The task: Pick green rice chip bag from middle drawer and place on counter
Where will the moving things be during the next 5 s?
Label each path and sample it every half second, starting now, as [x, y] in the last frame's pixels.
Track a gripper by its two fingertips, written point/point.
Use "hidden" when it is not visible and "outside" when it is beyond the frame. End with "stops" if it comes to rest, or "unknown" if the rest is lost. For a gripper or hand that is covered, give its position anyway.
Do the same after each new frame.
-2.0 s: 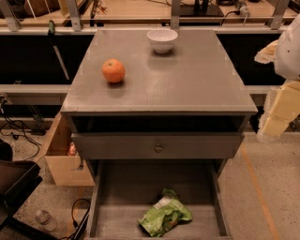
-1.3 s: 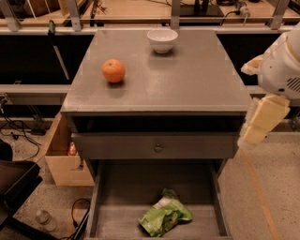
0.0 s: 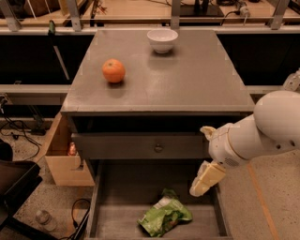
robot gripper: [201, 129]/[194, 195] [194, 145]/[187, 209] [187, 165]/[190, 228] [178, 178]/[192, 238] [172, 181]/[192, 238] [157, 186]/[180, 238] [146, 190]/[172, 238] [147, 193]/[172, 238] [149, 204]/[172, 238] [153, 210]/[168, 233] [156, 209]/[160, 212]

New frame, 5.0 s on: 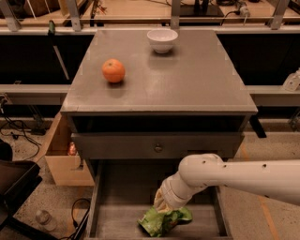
robot gripper: [156, 209]/[160, 212] [156, 202]/[159, 209] [150, 189]/[165, 220] [148, 175]/[172, 228] [146, 172]/[172, 227] [139, 182]/[173, 228] [136, 193]/[175, 231] [136, 200]/[176, 235] [136, 200]/[176, 236] [136, 198]/[175, 233] [135, 197]/[174, 231]

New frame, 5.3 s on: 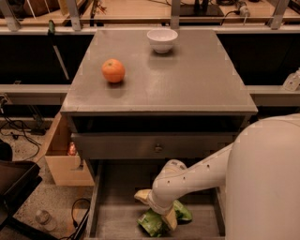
green rice chip bag: [165, 214] [165, 214] [164, 215] [164, 216] [165, 217] [165, 217] [165, 214] [167, 207] [172, 193] [177, 180] [180, 172]
robot gripper: [135, 196]/[173, 230] [136, 202]/[170, 232] [138, 208]/[166, 234] [140, 213]/[162, 234] [142, 217]/[159, 233] [142, 217]/[159, 233] [145, 213]/[159, 230] [148, 207]/[160, 219] [155, 195]/[164, 204] [162, 181]/[169, 189] [166, 170]/[172, 177]

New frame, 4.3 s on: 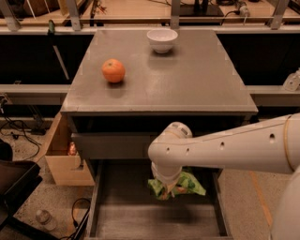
green rice chip bag: [177, 183] [179, 175] [183, 167] [186, 161] [188, 156] [196, 138] [210, 90] [225, 50] [237, 50] [225, 62] [212, 58]
robot gripper: [161, 185]/[168, 193] [165, 173]/[171, 181] [169, 164]/[175, 171] [171, 157]/[177, 165] [172, 152]/[179, 160] [178, 133]/[184, 141] [189, 85]/[197, 94] [203, 46]/[211, 56] [220, 47]/[226, 56] [214, 56]/[221, 66] [202, 52]/[211, 62]

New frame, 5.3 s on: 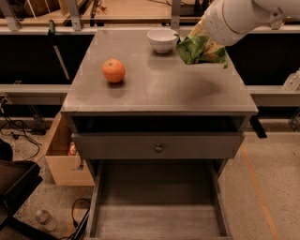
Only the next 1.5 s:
green rice chip bag: [202, 51] [199, 52] [196, 61] [192, 74]
robot gripper: [194, 45]/[203, 54] [191, 43]/[202, 56] [187, 41]/[201, 58] [182, 38]/[199, 61]

